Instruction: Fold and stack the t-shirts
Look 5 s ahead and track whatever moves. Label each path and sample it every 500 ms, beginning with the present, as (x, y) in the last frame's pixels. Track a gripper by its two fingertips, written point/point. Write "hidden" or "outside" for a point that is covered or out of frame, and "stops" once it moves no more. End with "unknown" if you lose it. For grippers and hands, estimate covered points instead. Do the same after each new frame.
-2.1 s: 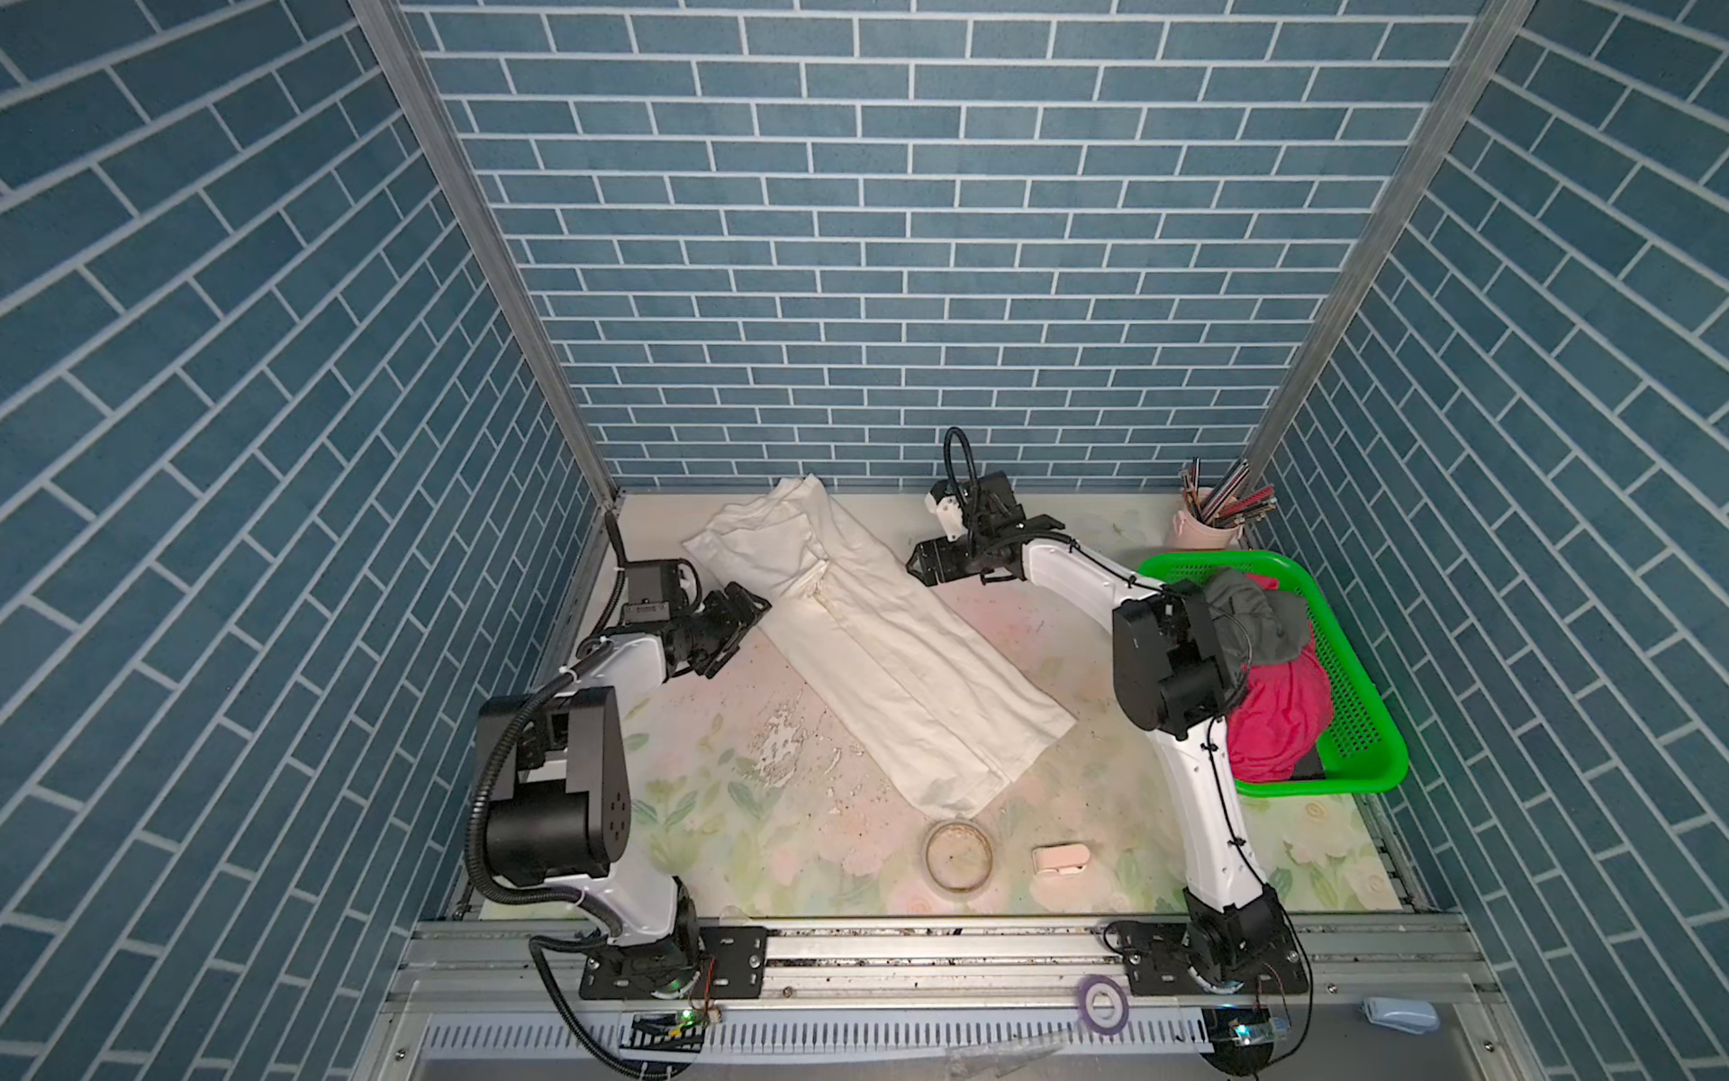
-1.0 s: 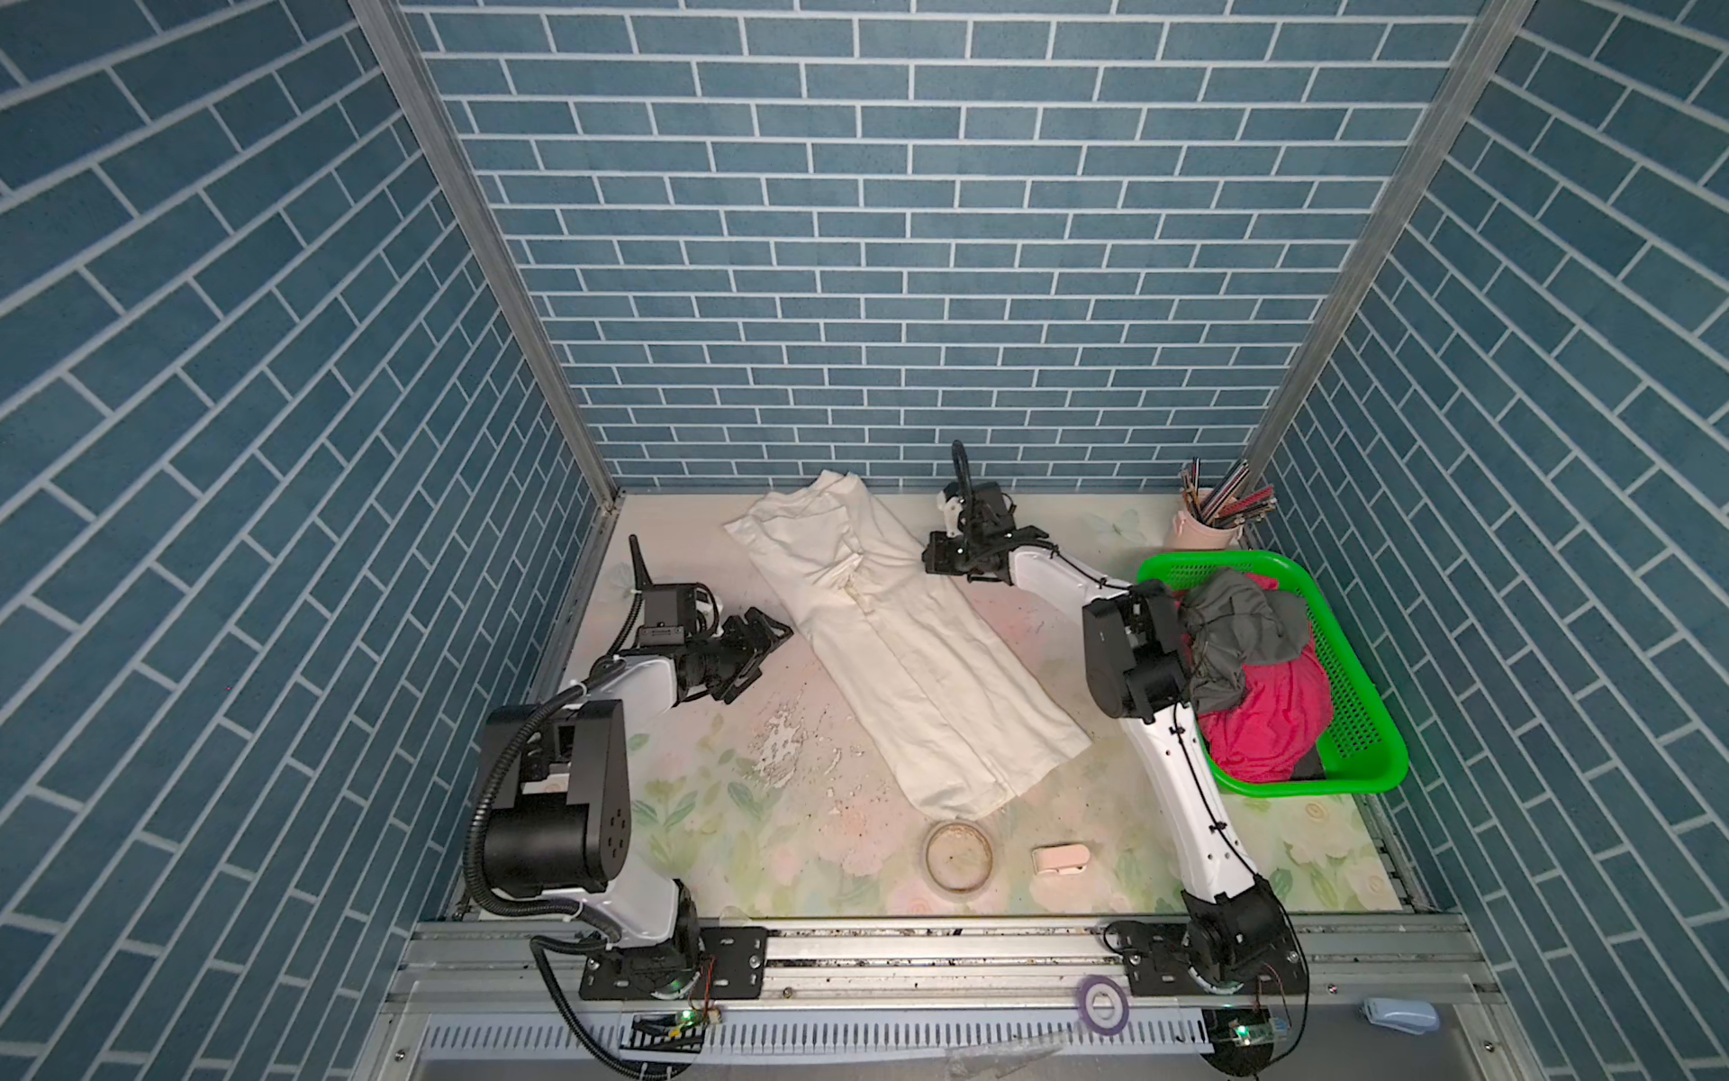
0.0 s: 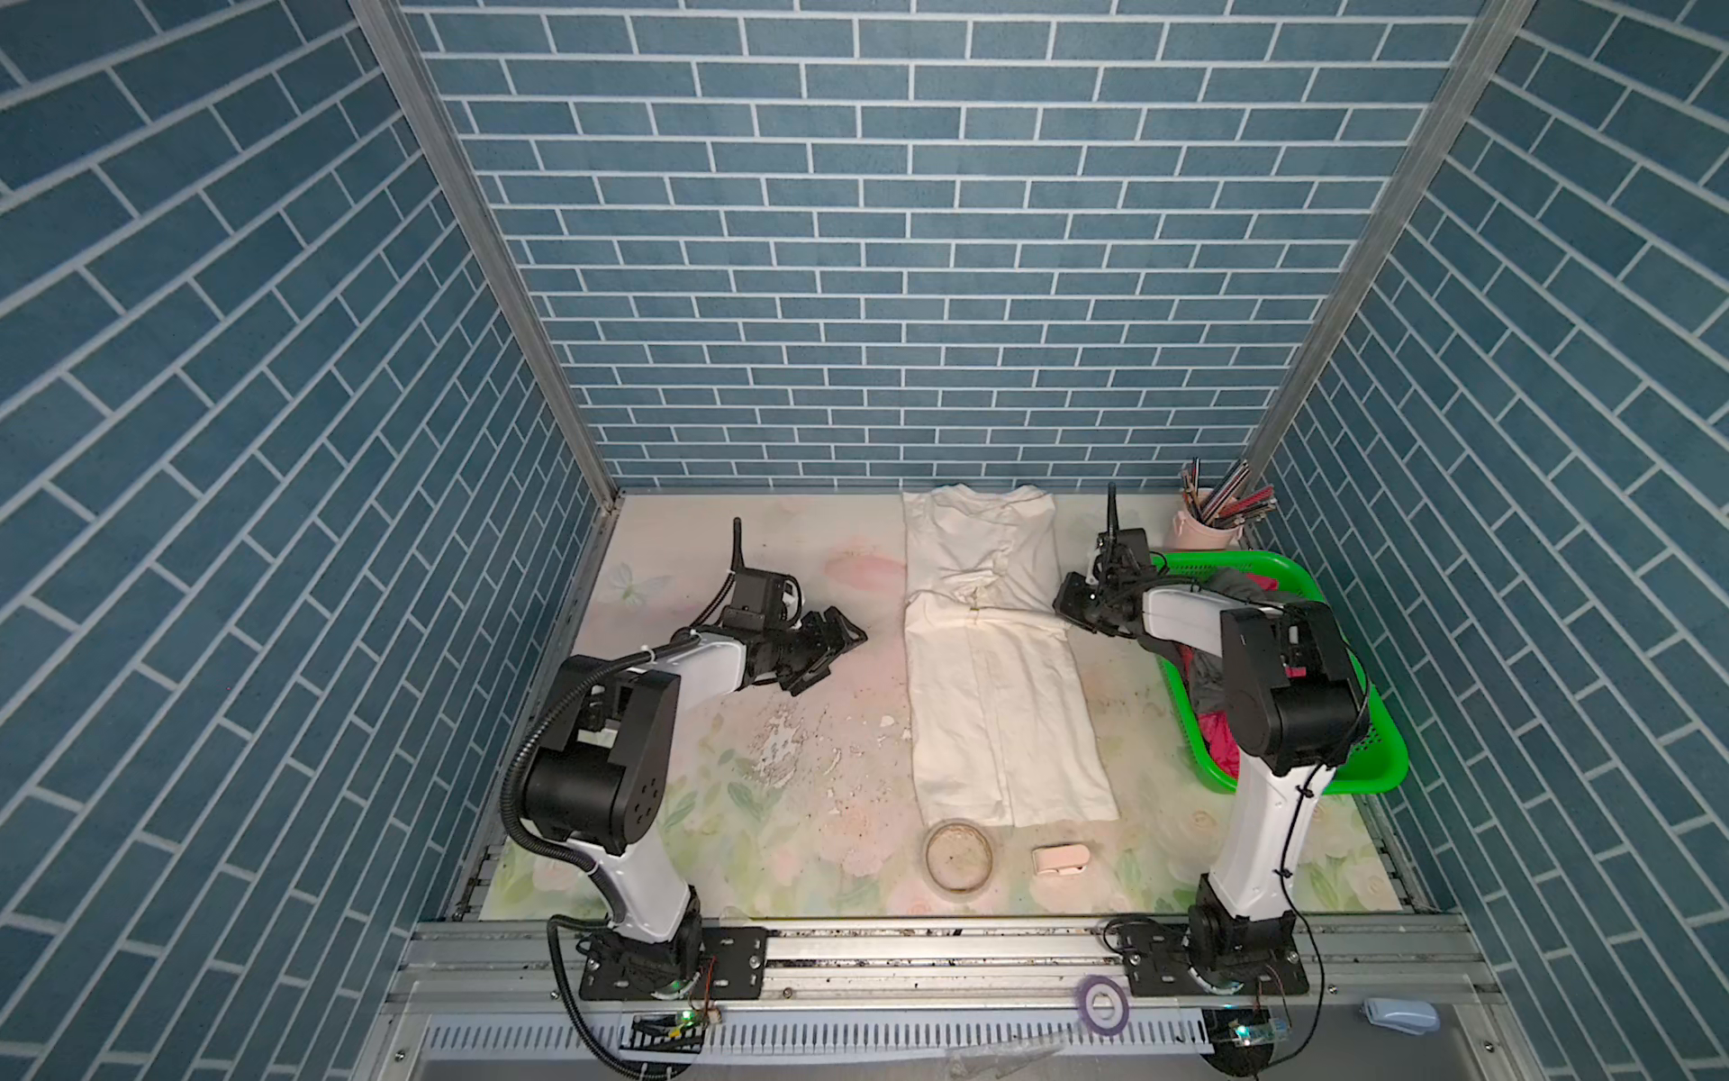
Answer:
robot's left gripper: (835, 668)/(868, 636) (864, 710)/(902, 684) (894, 787)/(936, 768) (896, 815)/(934, 796) (899, 812)/(936, 793) (914, 811)/(945, 796) (921, 808)/(944, 799) (932, 801)/(933, 801) (913, 791)/(914, 791) (896, 793)/(897, 793) (899, 779)/(900, 779)
robot's right gripper: (1053, 600)/(1062, 604) (1036, 585)/(1077, 599) (1075, 724)/(1118, 739) (1079, 777)/(1112, 797) (1079, 809)/(1083, 811) (1078, 780)/(1079, 780) (1083, 771)/(1084, 772) (1083, 760)/(1085, 760) (1077, 754)/(1078, 754) (1062, 779)/(1062, 779) (1081, 759)/(1082, 759)

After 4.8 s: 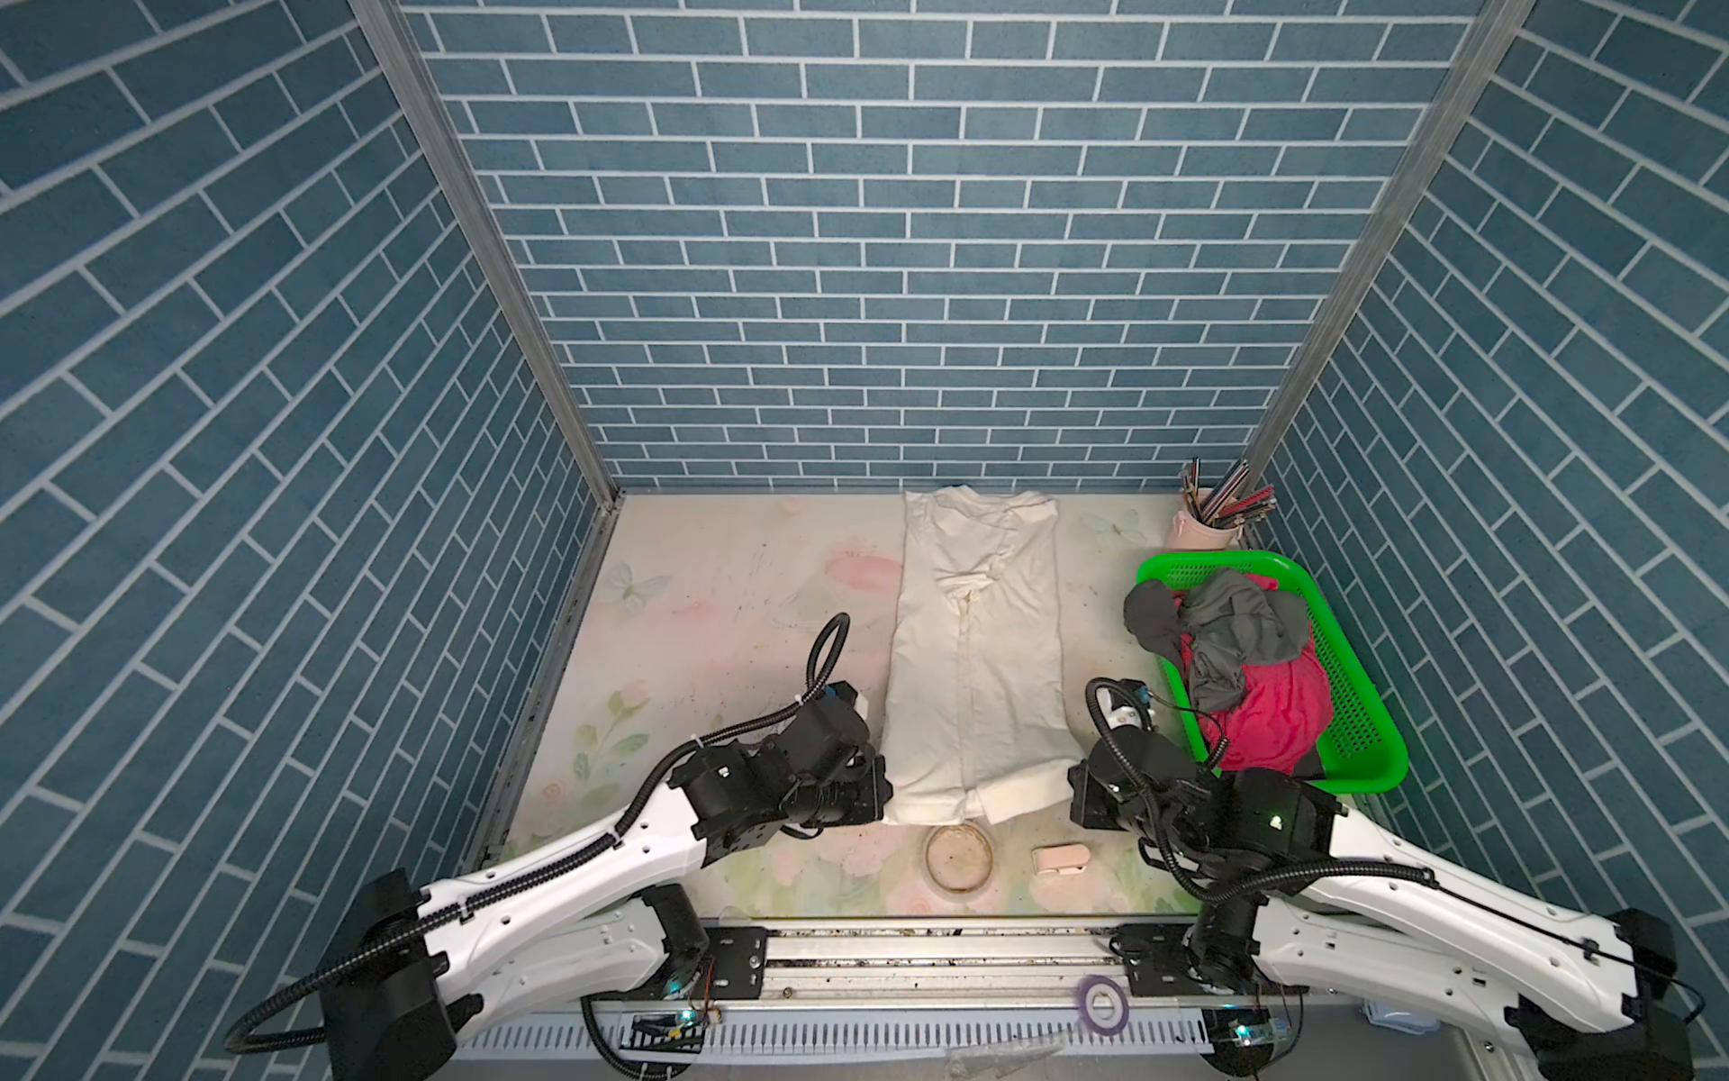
white t-shirt with dark print: (978, 665) (980, 624) (983, 616) stops
robot's left gripper: (893, 793)/(894, 793) (902, 722)/(903, 722) (907, 663)/(908, 663) (914, 625)/(915, 625) (914, 603)/(915, 603) (915, 599)/(916, 598) (912, 602)/(922, 598) (919, 596)/(936, 586) (924, 580)/(937, 564) (879, 547)/(909, 520) (873, 687)/(921, 679)
robot's right gripper: (1072, 774)/(1073, 775) (1093, 712)/(1094, 712) (1080, 660)/(1081, 661) (1065, 626)/(1067, 626) (1057, 602)/(1058, 602) (1058, 603)/(1058, 603) (1051, 601)/(1056, 603) (1036, 591)/(1049, 597) (1038, 535)/(1055, 550) (1041, 529)/(1076, 554) (1046, 695)/(1097, 716)

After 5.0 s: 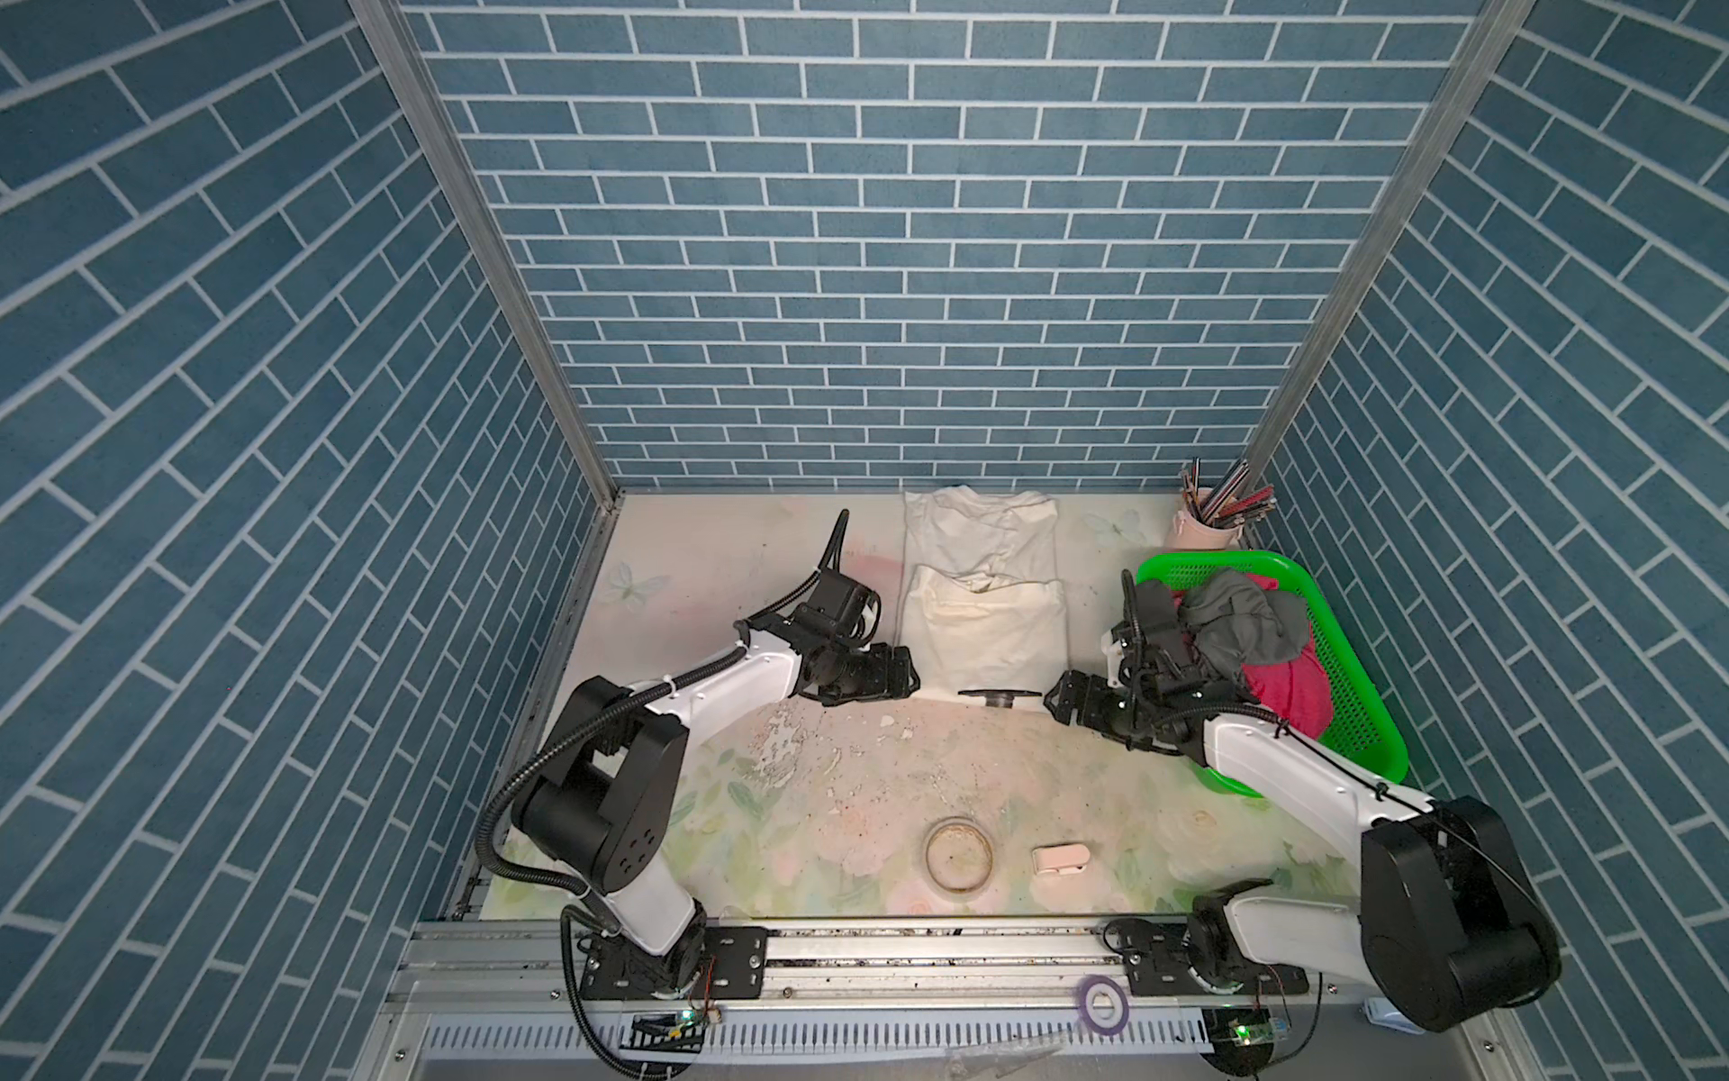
white t-shirt with dark print: (981, 603) (983, 600) (983, 600) (983, 600) (981, 600) (952, 608) (929, 644) (924, 621) (927, 615) (927, 609) (925, 597)
robot's left gripper: (870, 691)/(919, 684) (877, 705)/(923, 693) (888, 696)/(925, 684) (897, 699)/(912, 694) (901, 690)/(902, 690) (868, 706)/(869, 705) (846, 738)/(847, 738) (838, 685)/(839, 685) (841, 599)/(841, 599) (840, 563)/(840, 563) (839, 562)/(840, 562)
robot's right gripper: (1046, 702)/(1097, 723) (1037, 715)/(1075, 740) (1039, 702)/(1068, 724) (1049, 702)/(1063, 716) (1051, 698)/(1051, 699) (1027, 694)/(1028, 694) (1038, 734)/(1038, 735) (1029, 651)/(1029, 651) (1019, 573)/(1019, 573) (1005, 542)/(1005, 542) (994, 538)/(994, 538)

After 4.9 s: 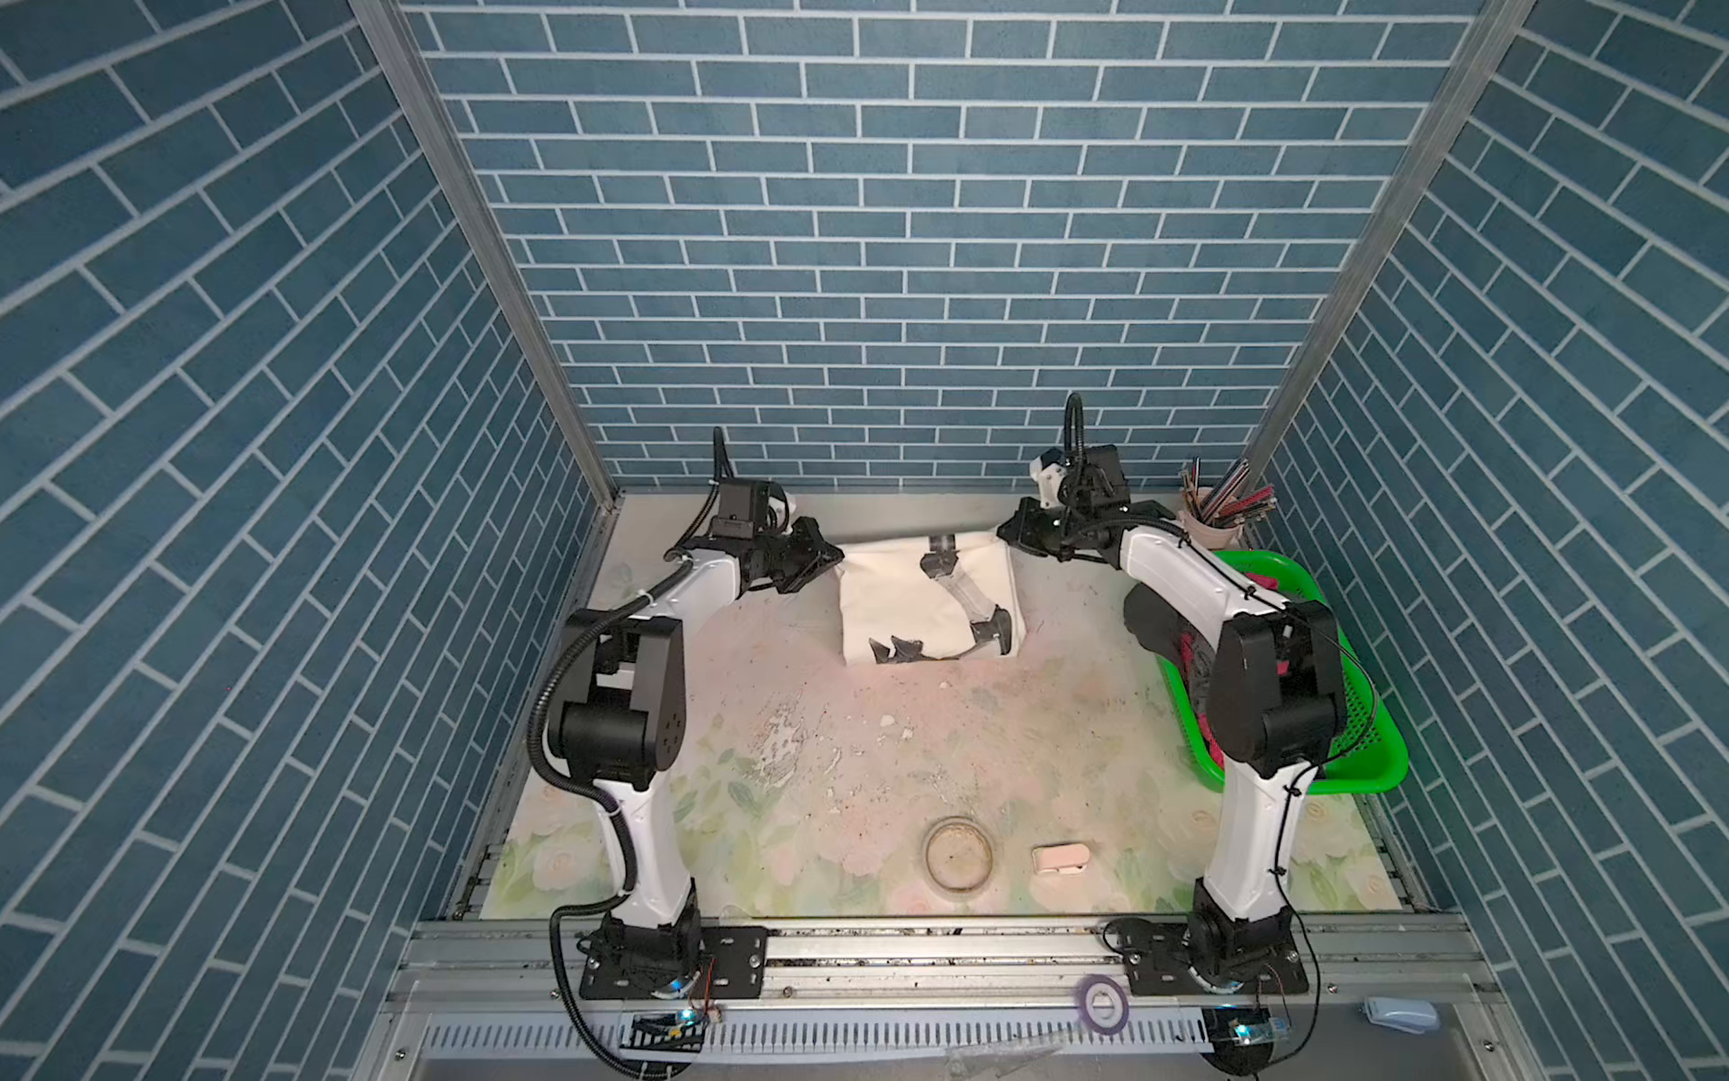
robot's left gripper: (842, 554)/(842, 554) (837, 550)/(837, 549) (840, 559)/(841, 559) (811, 487)/(841, 459) (888, 522)/(913, 496) (887, 605)/(909, 576) (867, 640)/(890, 609) (852, 633)/(880, 604) (784, 575)/(820, 546) (812, 593)/(843, 562) (879, 605)/(901, 570)
robot's right gripper: (998, 532)/(999, 532) (987, 527)/(987, 527) (984, 540)/(984, 540) (990, 444)/(1010, 461) (988, 483)/(1012, 503) (946, 594)/(968, 618) (952, 617)/(974, 641) (952, 595)/(975, 620) (879, 600)/(896, 623) (889, 601)/(905, 625) (930, 559)/(942, 587)

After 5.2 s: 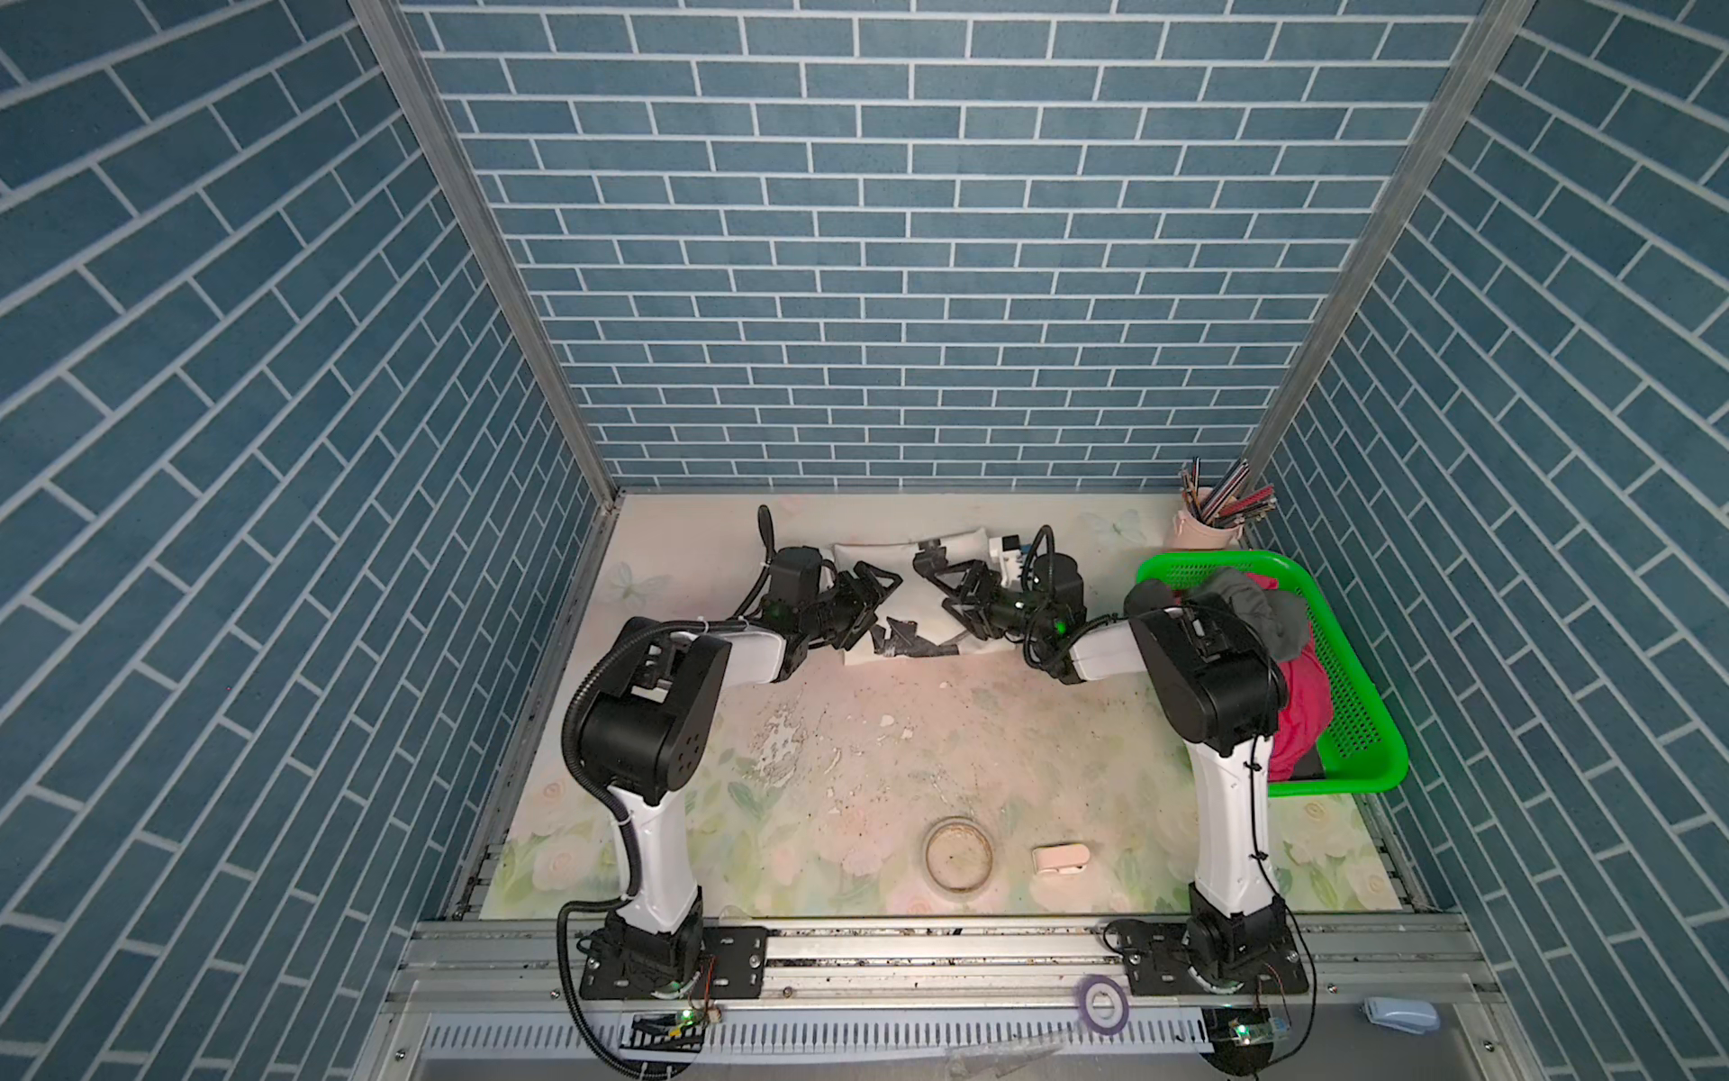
white t-shirt with dark print: (924, 600) (924, 600) (924, 600) (924, 600) (924, 600) (924, 600) (924, 600) (924, 600) (924, 600) (896, 600) (843, 600)
robot's left gripper: (878, 615)/(900, 580) (868, 625)/(890, 592) (868, 625)/(891, 591) (868, 625)/(891, 592) (855, 619)/(883, 587) (798, 514)/(853, 505) (817, 568)/(868, 566) (836, 614)/(884, 611) (835, 614)/(881, 610) (864, 608)/(866, 608) (800, 595)/(804, 597)
robot's right gripper: (928, 576)/(941, 606) (939, 572)/(954, 601) (936, 512)/(949, 539) (931, 498)/(944, 530) (962, 495)/(977, 529) (992, 451)/(1019, 476) (1015, 577)/(1056, 592) (1000, 614)/(1042, 624) (998, 607)/(1039, 616) stops

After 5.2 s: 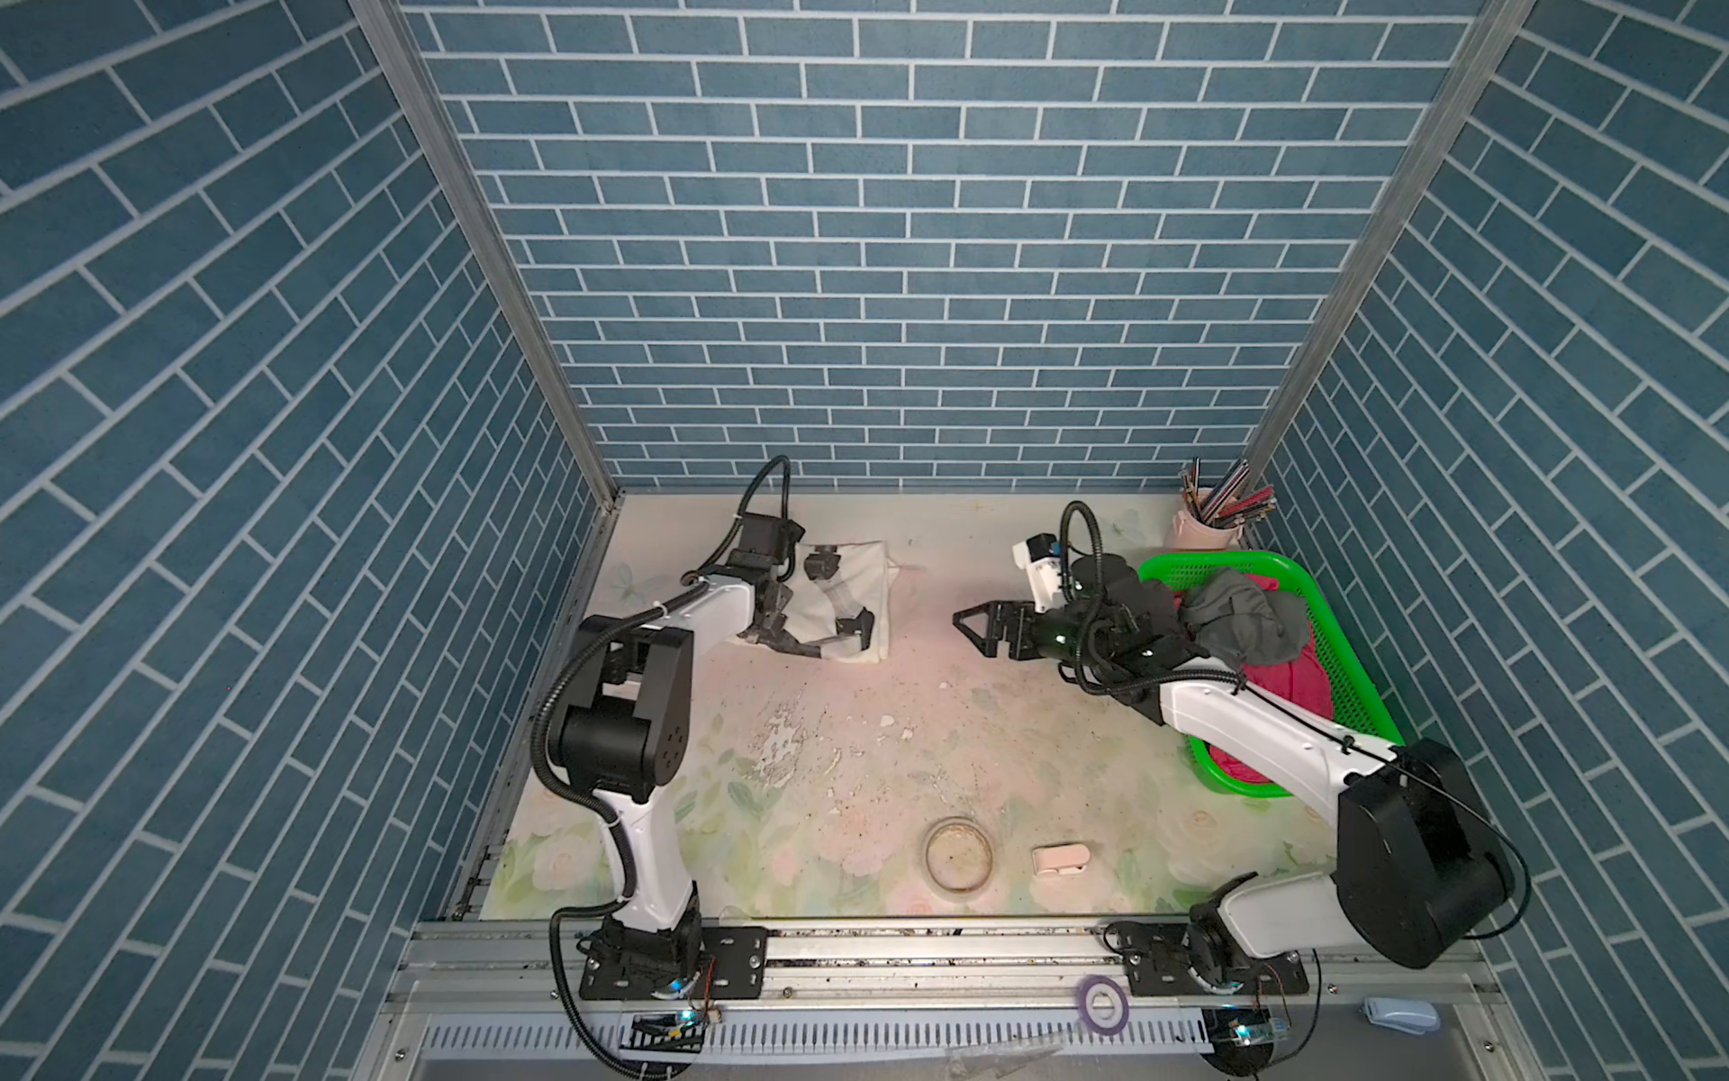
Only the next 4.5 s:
white t-shirt with dark print: (821, 600) (745, 598) (699, 592) (683, 589) stops
robot's left gripper: (744, 587)/(748, 589) (673, 575)/(676, 578) (623, 576)/(627, 578) (615, 568)/(619, 570) (583, 540)/(638, 557) (631, 479)/(694, 492) (749, 522)/(807, 538) (730, 587)/(791, 594) (657, 639)/(717, 629) (662, 629)/(721, 620)
robot's right gripper: (951, 620)/(992, 619) (863, 619)/(906, 607) (854, 623)/(897, 613) (847, 622)/(890, 614) (850, 623)/(894, 616) (913, 566)/(966, 558) (1110, 541)/(1178, 558) (1159, 642)/(1231, 658) stops

